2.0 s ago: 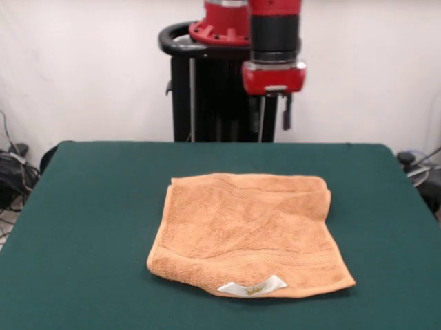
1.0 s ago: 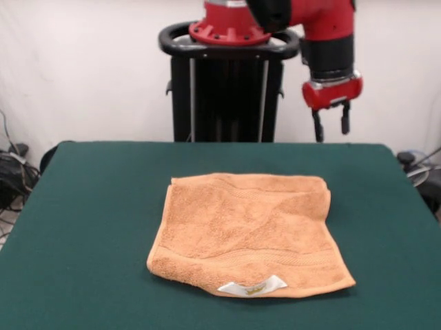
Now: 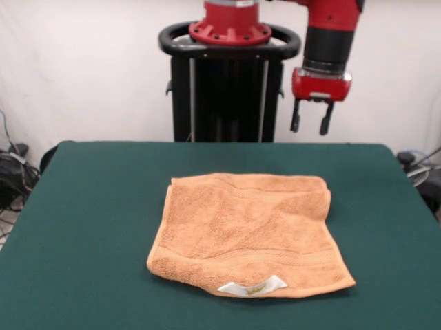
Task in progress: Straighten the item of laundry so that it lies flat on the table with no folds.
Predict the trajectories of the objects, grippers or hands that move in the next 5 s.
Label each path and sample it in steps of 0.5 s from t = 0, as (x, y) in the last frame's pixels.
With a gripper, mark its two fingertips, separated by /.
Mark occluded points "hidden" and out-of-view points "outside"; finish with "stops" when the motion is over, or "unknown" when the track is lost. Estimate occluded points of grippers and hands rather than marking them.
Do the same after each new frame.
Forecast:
gripper: (321, 131)/(301, 130) (314, 140)/(293, 137) (307, 145)/(287, 141) (298, 152)/(280, 148) (299, 159)/(280, 155) (305, 164)/(286, 161) (314, 166)/(294, 165) (326, 178)/(306, 178) (327, 184)/(307, 184) (321, 183)/(300, 182) (315, 190)/(294, 189)

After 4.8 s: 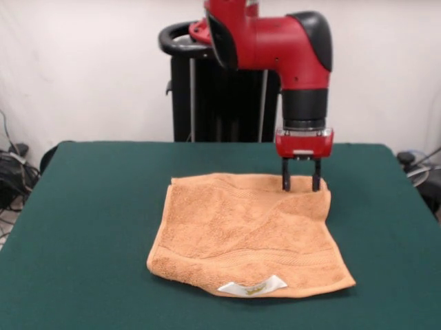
gripper: (317, 186)/(296, 185) (317, 190)/(296, 190) (339, 197)/(317, 197) (336, 206)/(314, 206) (324, 208)/(302, 208) (326, 206)/(304, 205) (325, 205)/(303, 204) (325, 206)/(303, 205) (324, 213)/(302, 212) stops

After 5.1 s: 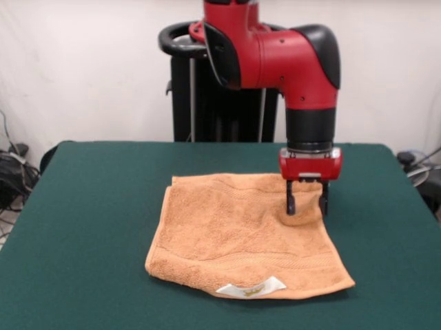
gripper: (322, 212)/(300, 212) (325, 204)/(302, 204) (322, 176)/(297, 175) (326, 159)/(300, 158) (314, 167)/(287, 167) (289, 179)/(263, 178) (295, 178)/(269, 178) (295, 177)/(269, 176) (283, 166)/(258, 164) (301, 157)/(278, 156) (336, 151)/(317, 152)

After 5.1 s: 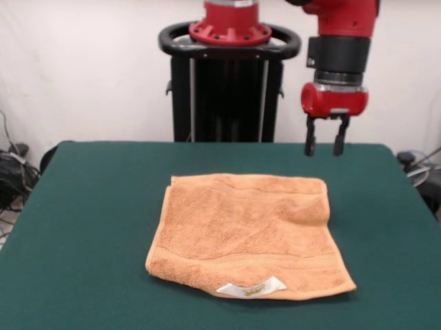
gripper: (336, 151)/(317, 152) (317, 159)/(297, 159) (289, 165)/(269, 163) (274, 169)/(254, 167) (265, 187)/(242, 185) (276, 190)/(255, 189) (308, 179)/(290, 179) (303, 186)/(286, 186) (292, 186)/(276, 186) (288, 188)/(271, 188) (297, 187)/(281, 188)

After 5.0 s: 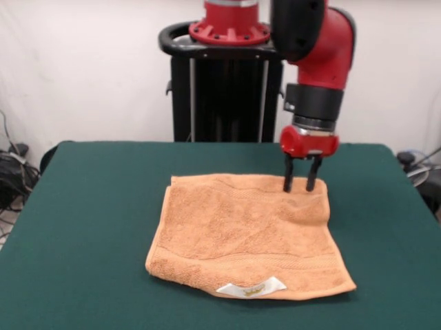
gripper: (311, 188)/(297, 189) (333, 189)/(320, 191) (321, 190)/(307, 193) (316, 189)/(301, 192) (305, 187)/(290, 189) (291, 185)/(276, 186) (285, 187)/(271, 188) (283, 187)/(269, 187) (278, 187)/(278, 187) stops

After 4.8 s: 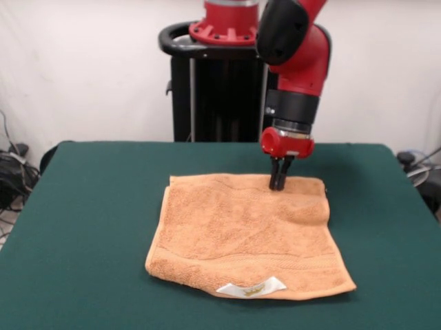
gripper: (277, 187)/(277, 187) (274, 186)/(274, 186) (274, 184)/(260, 183) (273, 183)/(260, 181) (276, 181)/(263, 181) (300, 180)/(287, 182) (332, 167)/(317, 170) (330, 165)/(315, 168) (316, 171)/(300, 172) (301, 171)/(285, 170) (297, 168)/(282, 168)

